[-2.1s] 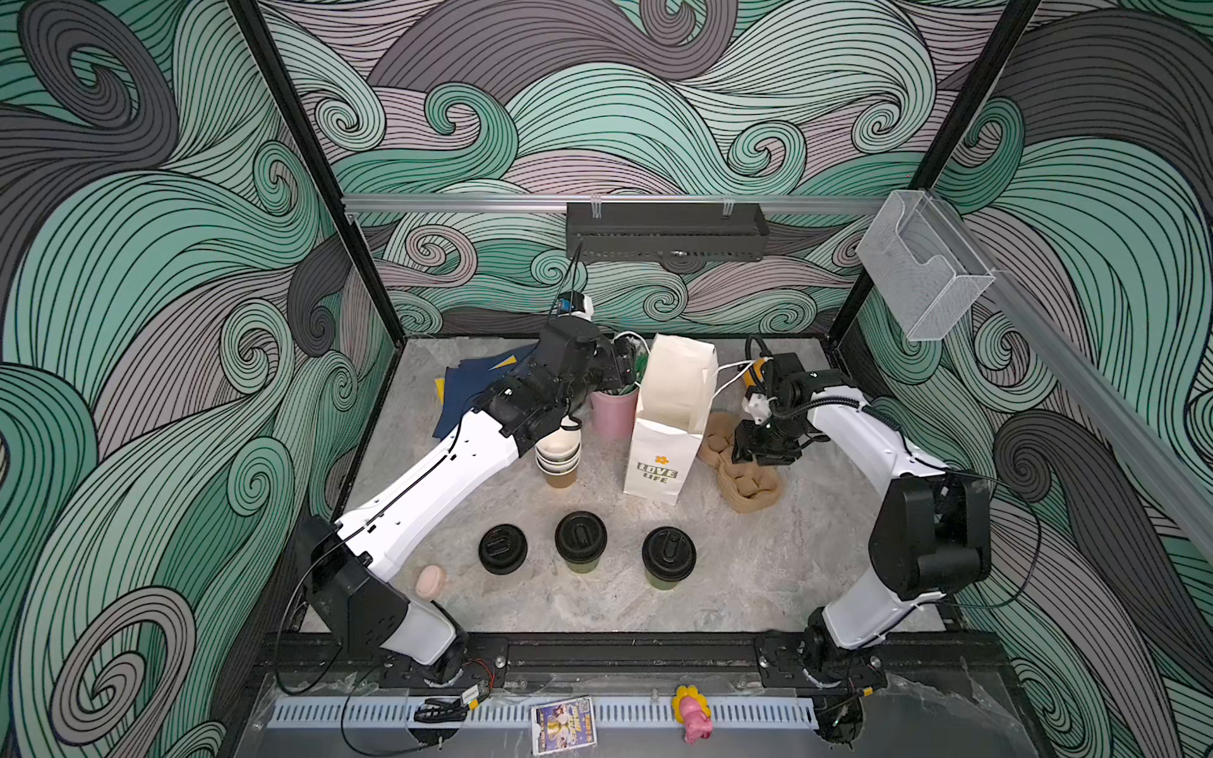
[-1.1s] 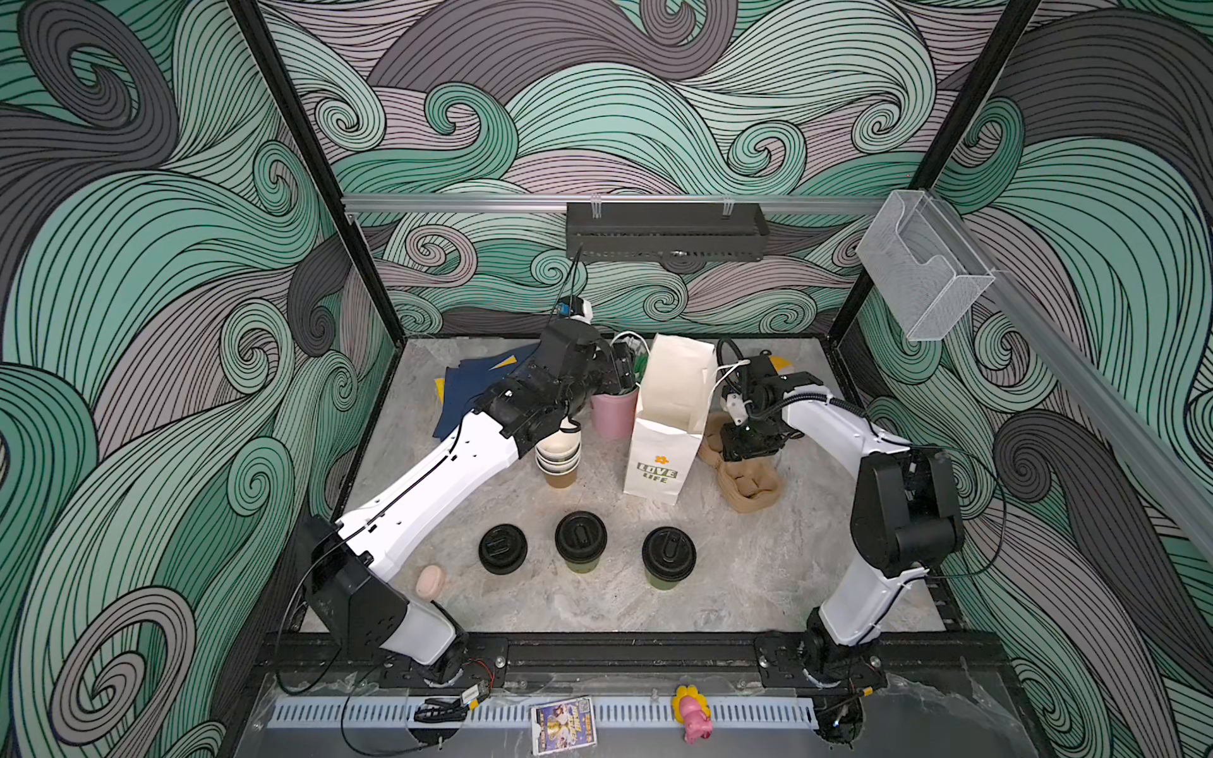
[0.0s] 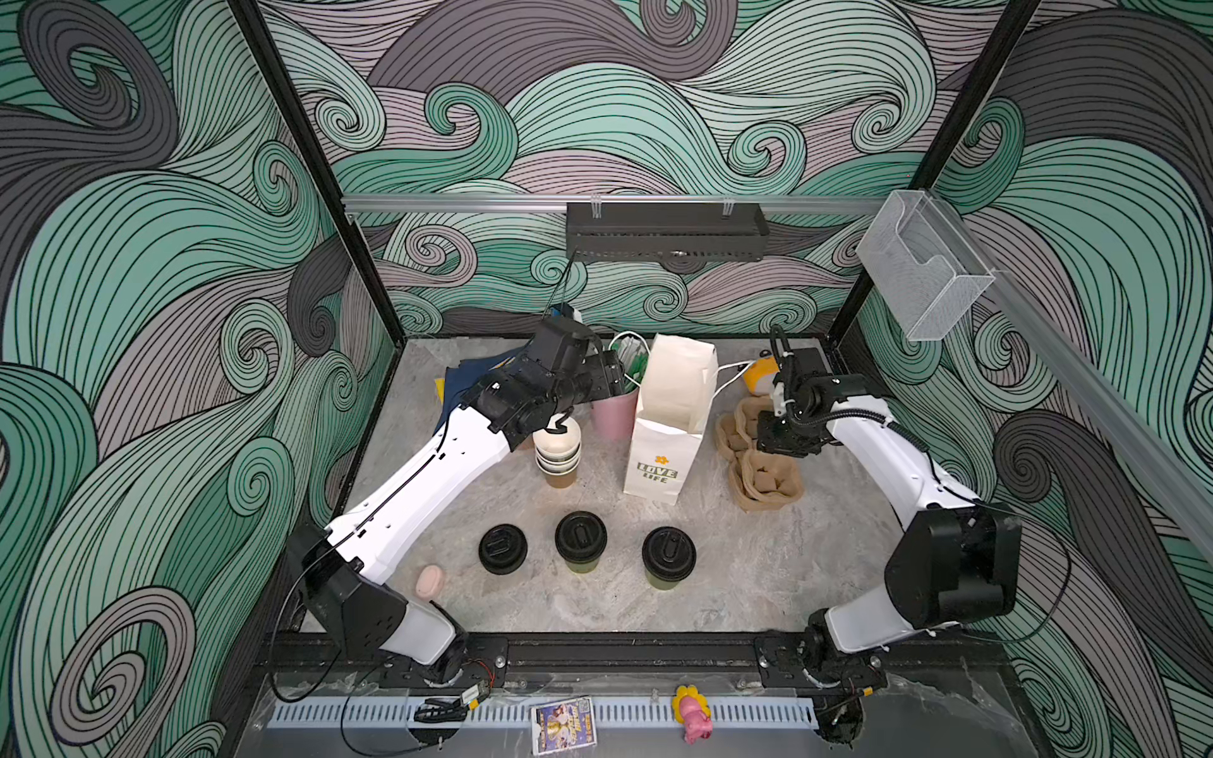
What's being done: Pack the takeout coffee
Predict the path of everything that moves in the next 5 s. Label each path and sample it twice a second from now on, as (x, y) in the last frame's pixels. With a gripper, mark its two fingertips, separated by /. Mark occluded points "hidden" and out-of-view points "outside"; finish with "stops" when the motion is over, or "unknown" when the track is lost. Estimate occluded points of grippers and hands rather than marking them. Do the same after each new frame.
brown pulp cup carrier: (764, 449) (802, 436) (805, 427) (777, 436) (756, 442) stops
right gripper: (760, 447)/(768, 449) (792, 432)/(800, 436) (797, 422)/(804, 425) (769, 430)/(777, 433) (748, 434)/(756, 436) (746, 439)/(758, 440) (743, 437)/(761, 440) (738, 440)/(757, 444) (737, 447)/(753, 449) (743, 447)/(751, 449) (748, 444)/(756, 446)

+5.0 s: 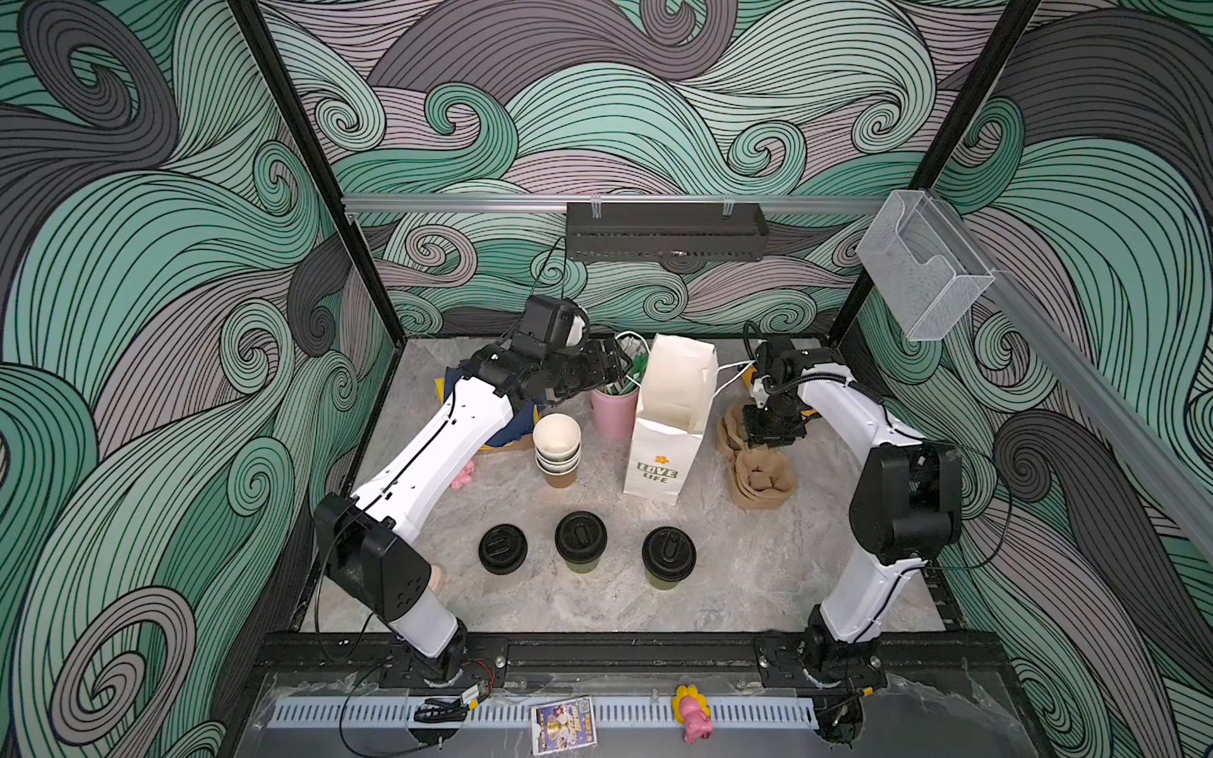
white paper bag: (669, 417) (669, 417) (669, 417) (669, 417) (669, 417) (669, 417) (670, 418) (673, 419) (690, 419) stops
brown pulp cup carrier: (756, 449) (752, 453) (751, 455) (752, 453) (755, 450) (758, 447) (795, 434) (832, 417) (762, 352) (722, 362) (717, 369)
left gripper: (625, 347)/(625, 375) (627, 347)/(627, 375) (629, 347)/(629, 375) (630, 347)/(630, 375) (630, 347)/(630, 375) (631, 347)/(631, 375) (642, 355)/(643, 380) (648, 373)/(652, 394) (665, 388)/(665, 396) (679, 388)/(679, 394) (672, 382)/(672, 388)
right gripper: (749, 443)/(756, 445) (745, 445)/(758, 447) (742, 448)/(755, 449) (743, 447)/(754, 449) (747, 444)/(756, 446) (751, 442)/(758, 443) (785, 425)/(792, 430) (823, 407)/(828, 413) (752, 343)/(758, 349) (716, 351)/(722, 356) (710, 357)/(716, 362)

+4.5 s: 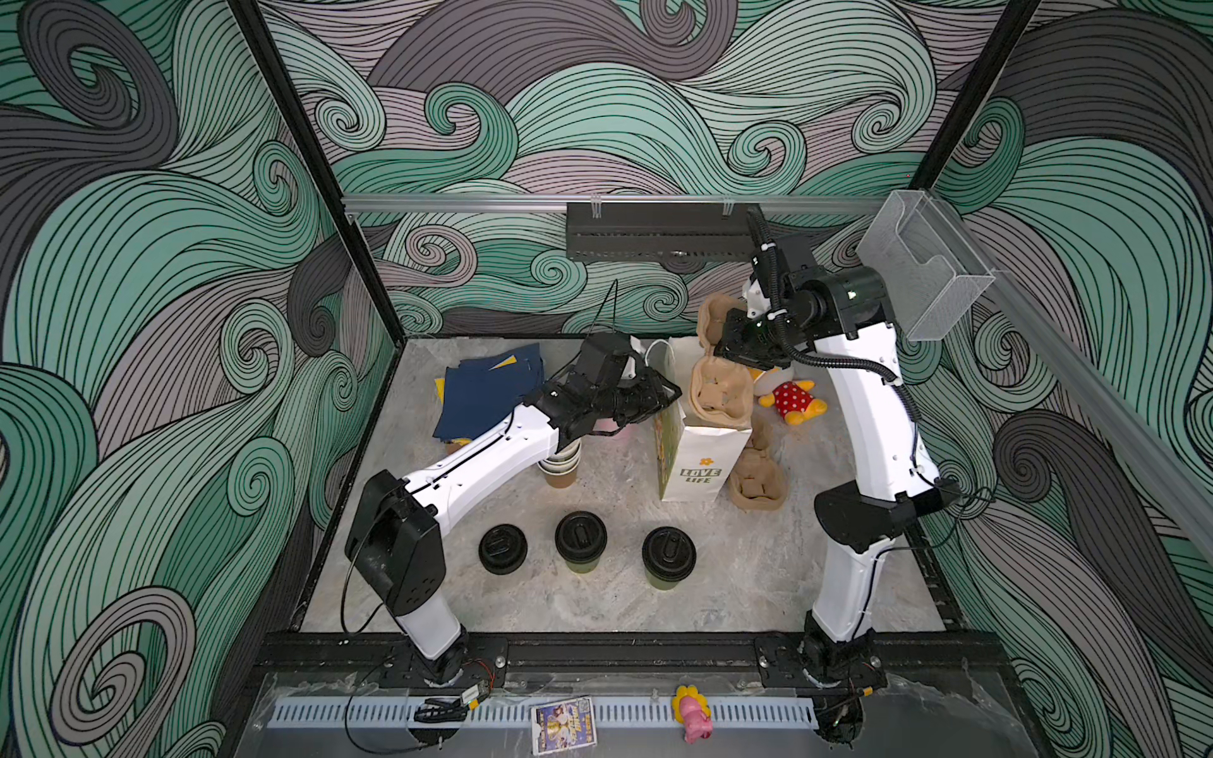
brown pulp cup carrier: (722, 362) (717, 369) (711, 375) (707, 383) (705, 391) (705, 392) (705, 391) (706, 396) (706, 401) (707, 406) (709, 417)
right gripper: (716, 351)/(722, 356) (710, 357)/(716, 362) (703, 364)/(710, 368) (697, 371)/(705, 375) (696, 379)/(703, 383) (696, 381)/(703, 385) (696, 380)/(703, 383) (696, 386)/(704, 390) (696, 393)/(704, 396) (695, 400)/(703, 404) (698, 412)/(706, 415)

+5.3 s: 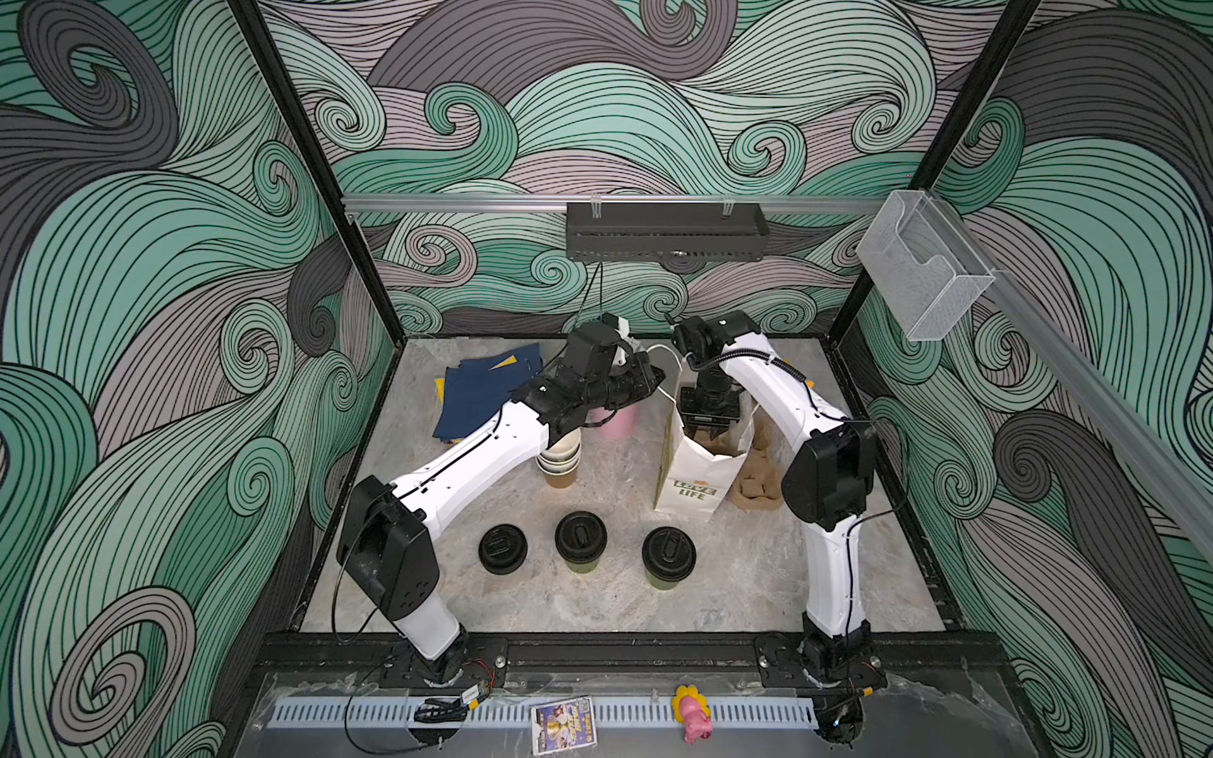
brown pulp cup carrier: (709, 424) (701, 436) hidden hidden hidden hidden (690, 442) stops
left gripper: (663, 371)/(663, 377) (660, 370)/(660, 375) (658, 374)/(658, 379) (660, 374)/(660, 380) (664, 371)/(664, 377) (660, 370)/(660, 375) (654, 373)/(654, 379) (658, 362)/(656, 379) (629, 361)/(627, 380) (599, 361)/(599, 382) (577, 361)/(577, 384)
right gripper: (699, 423)/(707, 424) (694, 432)/(701, 434) (688, 417)/(704, 423) (691, 388)/(706, 398) (716, 384)/(725, 397) (734, 396)/(737, 404) (726, 404)/(730, 411) (724, 398)/(732, 413) (696, 449)/(710, 471) (668, 501)/(688, 530) (644, 544)/(672, 576)

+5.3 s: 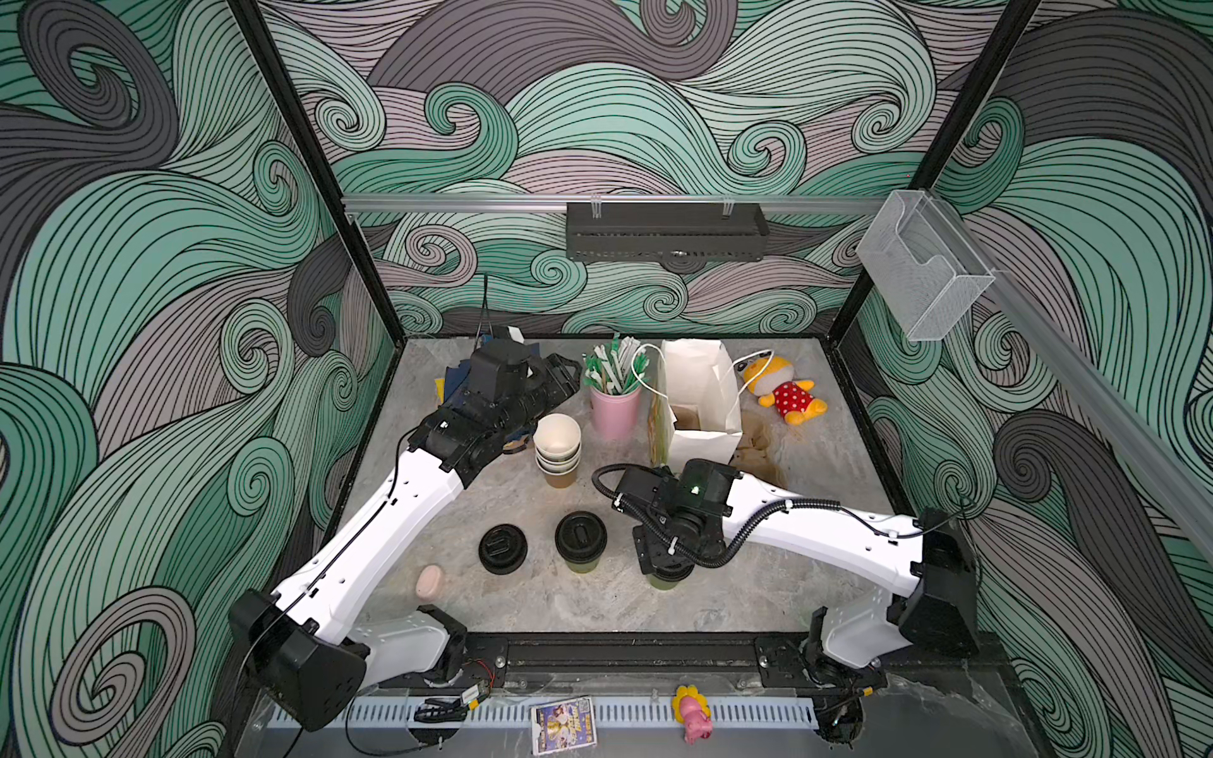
green coffee cup with black lid: (667, 557) (667, 557) (663, 557) (668, 556) (702, 531) (726, 467) (715, 417) (695, 388) (692, 395) (692, 409) (694, 418)
left gripper: (578, 364)/(578, 387) (578, 364)/(578, 387) (578, 364)/(578, 387) (580, 357)/(580, 381) (608, 337)/(611, 361) (635, 337)/(637, 359) (641, 353)/(641, 369) (642, 366)/(642, 374) (643, 372)/(643, 379) stops
right gripper: (639, 550)/(677, 574) (637, 553)/(682, 570) (637, 551)/(686, 563) (643, 549)/(691, 562) (696, 510)/(720, 548) (740, 436)/(744, 492) (722, 394)/(738, 434) (682, 377)/(721, 391) (674, 388)/(716, 397) (673, 404)/(717, 411) (673, 413)/(718, 418)

